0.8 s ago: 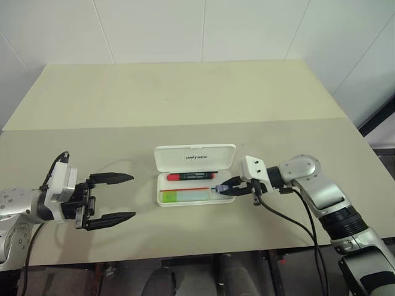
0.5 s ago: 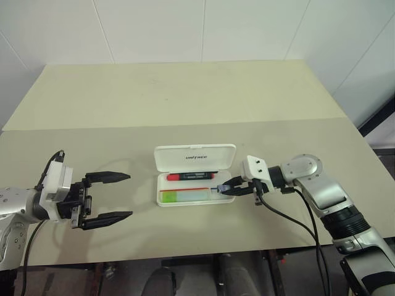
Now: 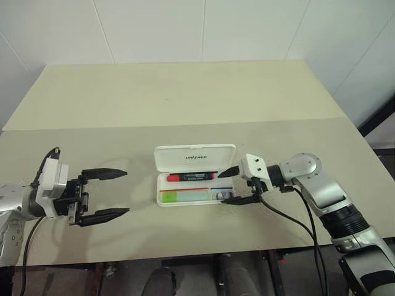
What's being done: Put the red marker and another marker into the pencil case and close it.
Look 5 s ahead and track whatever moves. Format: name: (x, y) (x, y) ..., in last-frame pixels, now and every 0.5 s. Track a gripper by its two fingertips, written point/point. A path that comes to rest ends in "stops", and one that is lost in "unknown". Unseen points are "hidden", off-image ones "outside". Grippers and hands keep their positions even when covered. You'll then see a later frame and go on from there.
white Unitree pencil case: (196, 175) (196, 175) (196, 175) (196, 175) (197, 175) (196, 175) (196, 176) (196, 182) (198, 187) stops
left gripper: (128, 173)/(130, 209) (134, 166)/(138, 200) (134, 138)/(137, 155) (138, 117)/(139, 121) (152, 131)/(154, 133) (162, 143)/(163, 145) (168, 147)/(169, 149) (173, 169)/(173, 172) (177, 185)/(177, 188) (181, 189)/(180, 191) (183, 178)/(182, 181)
right gripper: (217, 177)/(220, 202) (219, 170)/(222, 200) (248, 162)/(241, 190) (274, 158)/(260, 185) (292, 168)/(279, 197) (305, 183)/(296, 218) (308, 194)/(304, 233) (308, 193)/(304, 231) (304, 190)/(299, 227) (302, 186)/(296, 223) (299, 183)/(293, 219)

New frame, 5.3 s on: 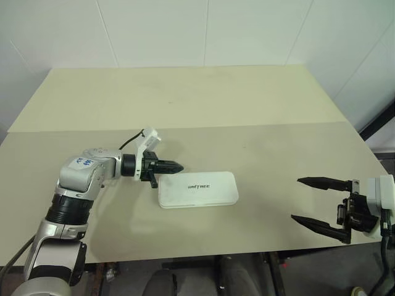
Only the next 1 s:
left gripper: (183, 166)/(183, 169) (179, 161)/(176, 176) (166, 165)/(160, 195)
right gripper: (297, 180)/(291, 215) (293, 174)/(288, 209) (290, 171)/(286, 205)

